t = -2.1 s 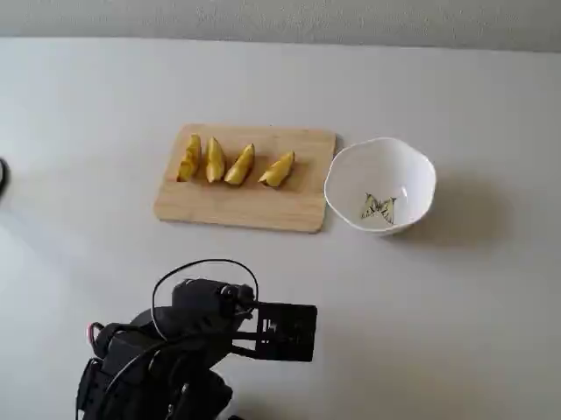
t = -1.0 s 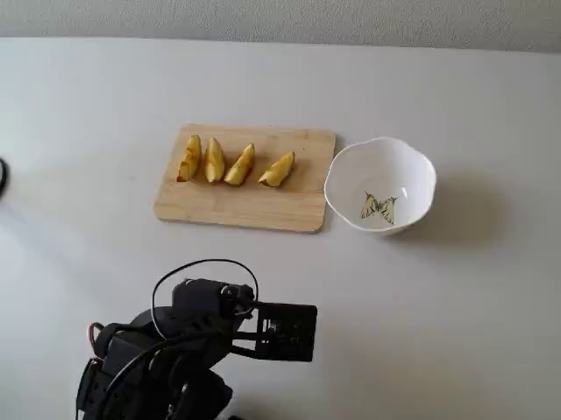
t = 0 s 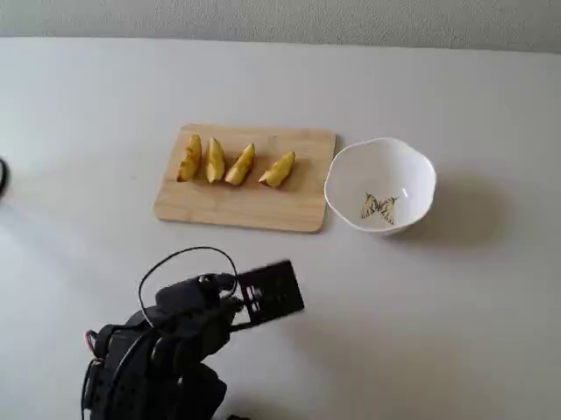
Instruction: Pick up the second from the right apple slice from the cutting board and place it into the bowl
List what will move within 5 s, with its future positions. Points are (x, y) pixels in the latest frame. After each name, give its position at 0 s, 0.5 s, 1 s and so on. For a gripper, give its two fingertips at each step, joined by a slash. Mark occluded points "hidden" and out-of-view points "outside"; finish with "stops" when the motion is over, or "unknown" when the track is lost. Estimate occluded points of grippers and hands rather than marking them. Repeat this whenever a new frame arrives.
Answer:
apple slice: (240, 165) (240, 165) (240, 165) (240, 165) (241, 166) (241, 158) (240, 144) (309, 124) (390, 170) (375, 200) (379, 200)
gripper: (235, 288)/(233, 278) (205, 227)/(176, 194) (251, 168)/(225, 139) (258, 161)/(234, 135) (255, 171)/(234, 148) (253, 172)/(246, 165) (238, 150)/(232, 141) (339, 126)/(337, 113) (391, 162)/(389, 121) (271, 32)/(269, 22) (106, 130)/(106, 130)

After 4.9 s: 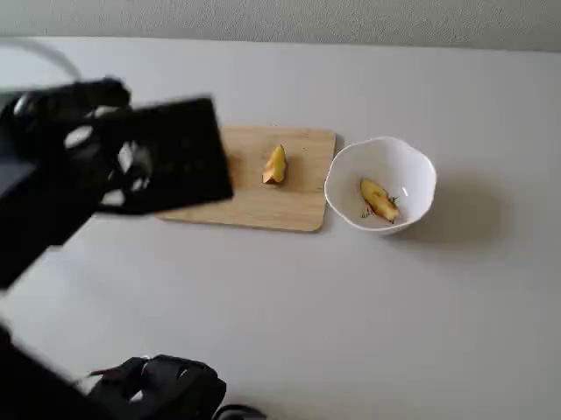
gripper: (116, 86)/(116, 86) (210, 239)/(210, 239) (247, 291)/(247, 291) stops

